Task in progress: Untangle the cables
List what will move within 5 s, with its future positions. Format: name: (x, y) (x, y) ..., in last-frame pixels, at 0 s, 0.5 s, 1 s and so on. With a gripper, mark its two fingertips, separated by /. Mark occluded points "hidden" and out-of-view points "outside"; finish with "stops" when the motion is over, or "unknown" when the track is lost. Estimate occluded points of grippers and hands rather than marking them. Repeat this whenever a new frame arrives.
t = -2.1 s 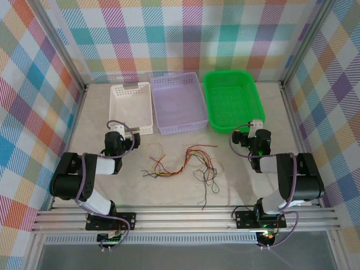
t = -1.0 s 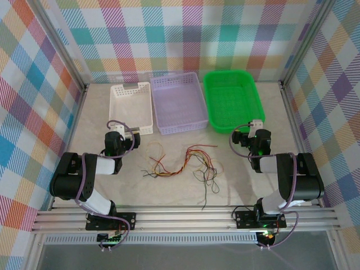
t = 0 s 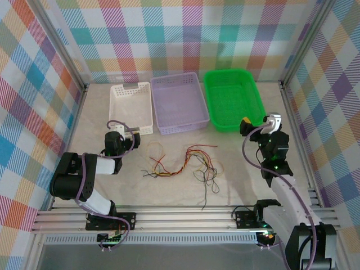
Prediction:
red cable: (186, 160) (186, 160) (186, 160) (186, 160) (186, 160) (183, 161) (178, 163) (175, 162) (172, 161) (172, 152) (173, 140)
yellow cable: (181, 163) (181, 163) (181, 163) (181, 163) (181, 163) (179, 163) (175, 165) (172, 165) (170, 164) (171, 158) (174, 148)
yellow cable: (186, 165) (186, 165) (186, 165) (186, 165) (186, 165) (184, 166) (179, 167) (175, 167) (173, 165) (174, 159) (176, 148)
black cable: (194, 172) (194, 172) (194, 172) (194, 172) (194, 172) (193, 173) (191, 175) (188, 175) (184, 174) (183, 168) (184, 159)
black cable: (192, 170) (192, 170) (192, 170) (192, 170) (192, 170) (191, 171) (188, 173) (185, 174) (182, 173) (181, 167) (182, 158)
robot's left gripper: (117, 135)/(135, 134) (117, 134)/(136, 133) (109, 124)/(128, 118) (105, 134)/(121, 121) (113, 146)/(128, 134) (116, 140)/(131, 130) (109, 144)/(125, 134) (104, 154)/(121, 143) (111, 149)/(125, 136) (142, 142)/(155, 132) (155, 142)/(168, 136)
robot's right gripper: (246, 118)/(267, 119) (233, 121)/(247, 123) (216, 136)/(232, 137) (206, 156)/(221, 155) (203, 162)/(218, 160) (203, 162)/(214, 160) (200, 162)/(204, 161) (197, 161)/(197, 161) (196, 157)/(197, 157) (189, 152)/(189, 152) (186, 136)/(186, 136)

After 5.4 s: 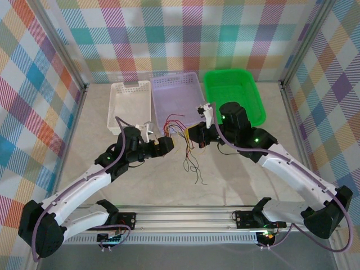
red cable: (174, 130) (171, 133) (169, 137) (166, 140) (170, 128) (168, 122) (167, 120) (185, 134) (188, 138) (185, 145) (184, 145)
yellow cable: (177, 141) (171, 145) (164, 150) (157, 155) (165, 147) (171, 143) (170, 141) (184, 152) (187, 156) (184, 159) (184, 160)
yellow cable: (178, 140) (172, 144) (167, 147) (161, 151) (166, 144) (169, 140) (169, 140) (184, 146) (187, 150) (185, 154) (184, 155)
black cable: (184, 152) (181, 153) (177, 155) (174, 156) (175, 152) (173, 150) (172, 149) (183, 151) (188, 152) (187, 159) (187, 161)
black cable: (183, 150) (180, 152) (176, 154) (173, 155) (175, 151) (173, 150) (172, 149) (183, 151) (188, 152) (186, 157) (186, 159)
robot's left gripper: (163, 146)/(174, 143) (168, 145)/(168, 145) (169, 143)/(169, 143) (163, 151)/(164, 151) (168, 141)/(168, 140) (170, 136)/(171, 136) (168, 135)/(169, 135) (152, 133)/(159, 127) (157, 146)/(165, 141) (163, 145)/(170, 142) (170, 146)/(176, 145)
robot's right gripper: (186, 131)/(186, 131) (189, 130)/(189, 130) (209, 124)/(210, 124) (240, 115)/(240, 115) (192, 148)/(197, 145) (174, 158)/(179, 152) (176, 150)/(176, 150) (193, 149)/(193, 149) (196, 153)/(196, 152) (193, 156)/(193, 156) (190, 156)/(190, 156)

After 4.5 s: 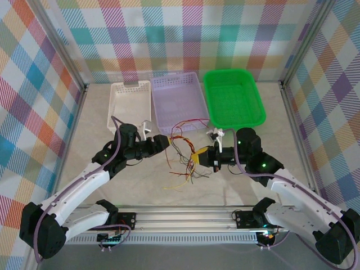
red cable: (185, 145) (184, 145) (183, 146) (182, 144) (178, 151) (166, 161) (166, 152) (163, 151) (165, 148) (170, 142) (182, 145)
yellow cable: (184, 159) (184, 160) (184, 161) (184, 159) (182, 160) (176, 169) (176, 164) (173, 162) (173, 156) (177, 150) (186, 150)
yellow cable: (185, 154) (184, 155) (184, 155) (183, 153) (181, 154) (174, 163) (174, 157) (171, 156) (172, 151) (178, 145) (190, 145)
black cable: (187, 159) (187, 161) (187, 163) (186, 163) (185, 164) (180, 164) (178, 153) (176, 150) (179, 146) (185, 141) (193, 140)
black cable: (186, 157) (186, 159) (186, 161) (184, 161) (182, 162) (179, 163) (177, 152) (175, 148) (177, 145) (182, 140) (188, 137)
robot's left gripper: (163, 145)/(170, 142) (170, 146)/(175, 145) (171, 146)/(173, 146) (165, 144)/(165, 144) (166, 144)/(166, 144) (173, 137)/(173, 137) (173, 127)/(173, 127) (170, 127)/(170, 127) (168, 125)/(168, 125) (162, 124)/(162, 124) (143, 125)/(143, 125)
robot's right gripper: (193, 156)/(193, 156) (190, 156)/(190, 155) (191, 157)/(191, 157) (200, 147)/(200, 147) (203, 144)/(208, 144) (190, 150)/(194, 147) (172, 163)/(177, 159) (159, 159)/(167, 154) (157, 144)/(162, 142) (161, 142)/(161, 142) (189, 145)/(189, 145)

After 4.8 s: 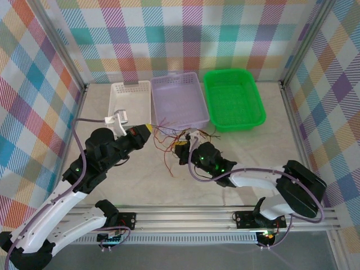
red cable: (177, 141) (191, 151) (211, 164) (201, 161) (200, 151) (198, 142) (198, 143) (199, 143) (191, 144) (178, 146) (165, 147)
yellow cable: (182, 147) (192, 154) (206, 162) (202, 159) (200, 153) (198, 148) (198, 149) (199, 149) (195, 151) (189, 155) (183, 159)
yellow cable: (184, 143) (198, 147) (210, 155) (205, 152) (202, 147) (200, 142) (200, 143) (200, 143) (193, 145) (181, 147) (169, 149)
black cable: (190, 140) (198, 140) (215, 153) (207, 153) (203, 149) (200, 147) (200, 147) (201, 147) (207, 149) (217, 152) (226, 155)
black cable: (186, 138) (190, 136) (208, 152) (202, 151) (200, 148) (197, 146) (198, 147) (199, 146) (198, 145) (196, 143) (193, 141)
robot's left gripper: (151, 126)/(151, 126) (136, 125)/(136, 125) (113, 114)/(113, 114) (162, 130)/(164, 130) (190, 151)/(193, 152) (188, 161)/(192, 163) (179, 156)/(185, 159) (184, 155)/(193, 159) (189, 154)/(189, 154) (162, 147)/(162, 147) (136, 150)/(136, 150)
robot's right gripper: (175, 143)/(176, 143) (206, 144)/(207, 144) (222, 150)/(222, 150) (209, 146)/(209, 146) (199, 139)/(199, 139) (198, 136)/(198, 136) (199, 138)/(199, 138) (199, 139)/(199, 138) (199, 139)/(199, 139) (227, 131)/(227, 131) (245, 129)/(246, 130)

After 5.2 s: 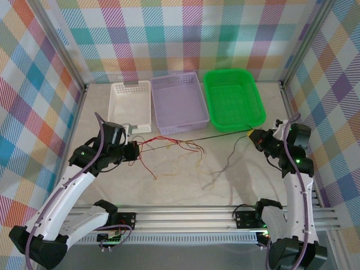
red cable: (160, 148) (153, 145) (145, 141) (145, 137) (155, 134) (157, 135) (156, 138) (154, 140) (155, 142) (156, 144) (159, 146)
yellow cable: (181, 160) (181, 178) (180, 195) (183, 197) (183, 197) (183, 197) (195, 151) (208, 106) (218, 86) (226, 84) (230, 89)
yellow cable: (164, 150) (159, 146) (153, 141) (155, 144) (163, 148) stops
black cable: (229, 156) (230, 164) (230, 171) (227, 171) stops
black cable: (192, 141) (188, 139) (184, 137) (191, 140) (200, 143) stops
robot's left gripper: (136, 150)/(136, 150) (129, 144)/(129, 144) (134, 146)/(134, 146) (140, 141)/(140, 141) (149, 137)/(149, 137) (150, 139)/(150, 139) (146, 144)/(146, 144) (146, 144)/(146, 144) (149, 147)/(149, 147) stops
robot's right gripper: (249, 133)/(249, 134) (252, 138)/(252, 139) (245, 130)/(246, 132) (226, 143)/(233, 147) (211, 176)/(222, 176) (208, 186)/(216, 187) (206, 157)/(207, 157) (218, 92)/(219, 92) (237, 54)/(237, 54) (259, 29)/(259, 29) (272, 5)/(273, 5)

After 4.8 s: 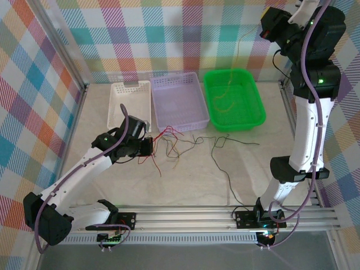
red cable: (157, 145) (161, 147) (165, 149) (170, 151) (175, 148) (181, 150) (183, 150) (183, 147) (183, 146) (181, 148) (179, 150)
yellow cable: (231, 83) (230, 98) (229, 113) (229, 116) stops
yellow cable: (165, 150) (166, 150) (168, 150) (170, 151) (175, 150) (180, 151) stops
robot's left gripper: (150, 148)/(150, 148) (151, 148)/(151, 148) (155, 150)/(155, 150) (162, 154)/(162, 154) (167, 152)/(167, 152) (176, 154)/(176, 154) (177, 153)/(177, 153) (175, 152)/(175, 152) (176, 149)/(176, 149) (164, 157)/(164, 157) (165, 158)/(165, 158)
robot's right gripper: (267, 10)/(268, 10) (260, 24)/(261, 25) (242, 89)/(244, 90) (238, 96)/(246, 100) (200, 135)/(208, 135) (180, 160)/(185, 157) (179, 156)/(184, 154) (177, 156)/(180, 155) (183, 154)/(183, 154) (224, 142)/(224, 142) (199, 153)/(206, 152)

